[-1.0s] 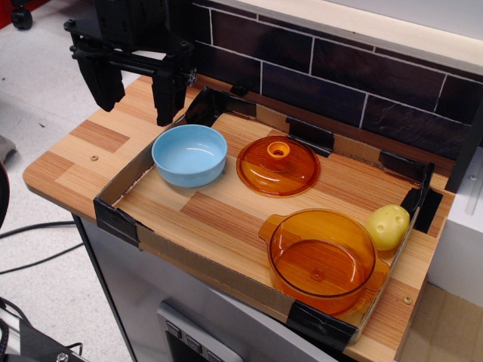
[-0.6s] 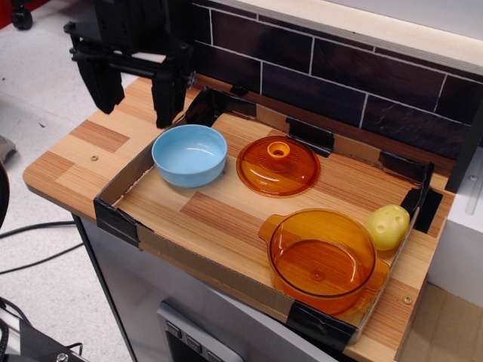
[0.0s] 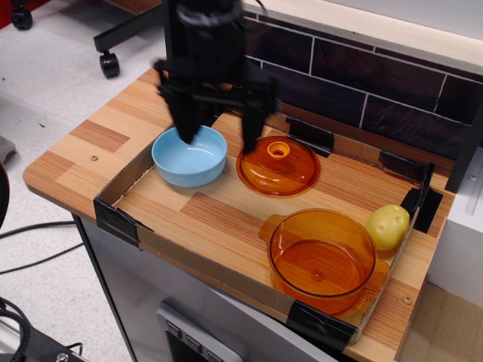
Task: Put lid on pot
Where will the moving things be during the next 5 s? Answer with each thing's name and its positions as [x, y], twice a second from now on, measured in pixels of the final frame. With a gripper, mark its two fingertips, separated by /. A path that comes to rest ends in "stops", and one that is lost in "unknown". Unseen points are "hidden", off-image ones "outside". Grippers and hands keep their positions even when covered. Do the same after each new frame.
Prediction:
transparent orange lid: [278, 165] [278, 165] [278, 165] [278, 165] [278, 165] [279, 166] [287, 167] [303, 183] [320, 210] [314, 229] [318, 243]
black robot gripper: [188, 142]/[248, 153] [234, 167]/[290, 176] [255, 158]/[309, 165] [258, 152]/[310, 158] [256, 155]/[304, 161] [263, 158]/[300, 164] [273, 159]/[301, 165] [286, 174]/[319, 181] [300, 198]/[337, 207] [295, 219]/[330, 229] [300, 230]/[334, 241]

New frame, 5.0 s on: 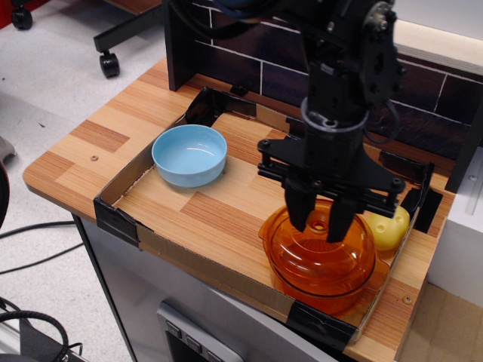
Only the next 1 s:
black robot gripper: [300, 230]/[334, 241] [291, 234]/[350, 257] [287, 223]/[356, 248]

